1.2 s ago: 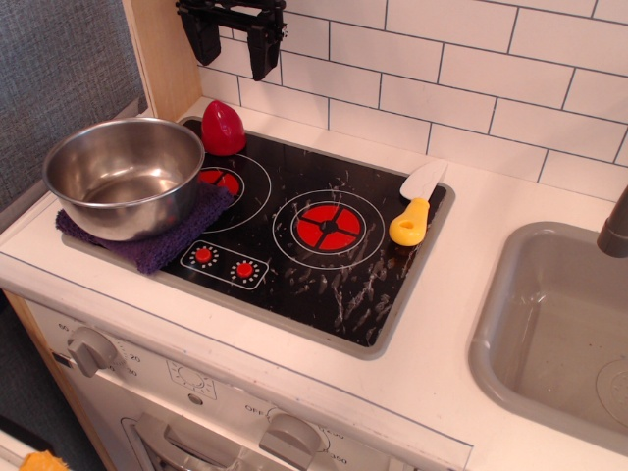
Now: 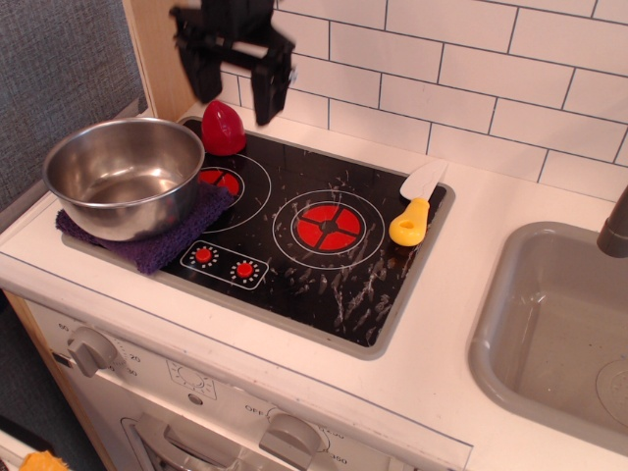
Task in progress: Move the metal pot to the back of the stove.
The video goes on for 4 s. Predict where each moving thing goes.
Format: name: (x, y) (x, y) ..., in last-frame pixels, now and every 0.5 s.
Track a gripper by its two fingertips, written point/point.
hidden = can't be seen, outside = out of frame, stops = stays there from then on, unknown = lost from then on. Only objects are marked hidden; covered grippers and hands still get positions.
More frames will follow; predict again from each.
metal pot: (125, 179) (124, 179) (126, 176) (132, 169) (150, 133) (234, 125) (274, 138) (296, 142) (305, 144)
black robot gripper: (207, 100)/(264, 123) (183, 163)/(239, 189) (172, 198)/(216, 221) (180, 192)/(198, 201) (200, 160)/(213, 166) (280, 156)/(293, 163) (315, 168)/(328, 175) (333, 164)/(355, 174) (318, 153)/(363, 174)

